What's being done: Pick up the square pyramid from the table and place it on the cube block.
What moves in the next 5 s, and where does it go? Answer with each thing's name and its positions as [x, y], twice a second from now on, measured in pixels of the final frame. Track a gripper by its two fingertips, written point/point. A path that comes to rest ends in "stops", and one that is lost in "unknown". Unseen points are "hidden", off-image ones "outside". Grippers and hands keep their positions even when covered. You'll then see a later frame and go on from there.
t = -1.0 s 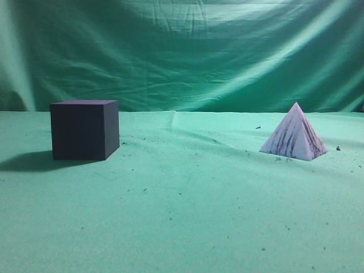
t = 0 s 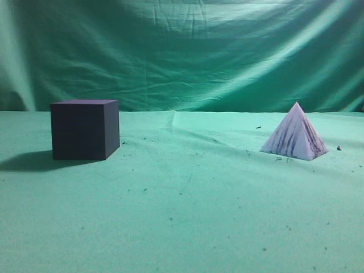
white marbled square pyramid: [295, 136] [295, 136] [295, 136] [295, 136] [295, 136] [295, 136] [289, 136] [294, 129] hidden [85, 39] [87, 78]
black robot gripper: outside outside outside outside [274, 119]/[334, 115] [277, 139]/[329, 132] [279, 155]/[317, 149] [289, 148]/[322, 140] outside [66, 54]/[118, 55] [70, 97]/[117, 93]

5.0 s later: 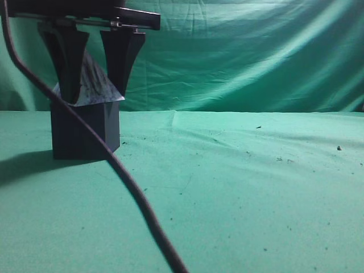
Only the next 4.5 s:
black robot gripper: [70, 102]/[117, 97] [44, 69]/[114, 67] [40, 39]/[110, 42] outside outside outside outside outside outside outside

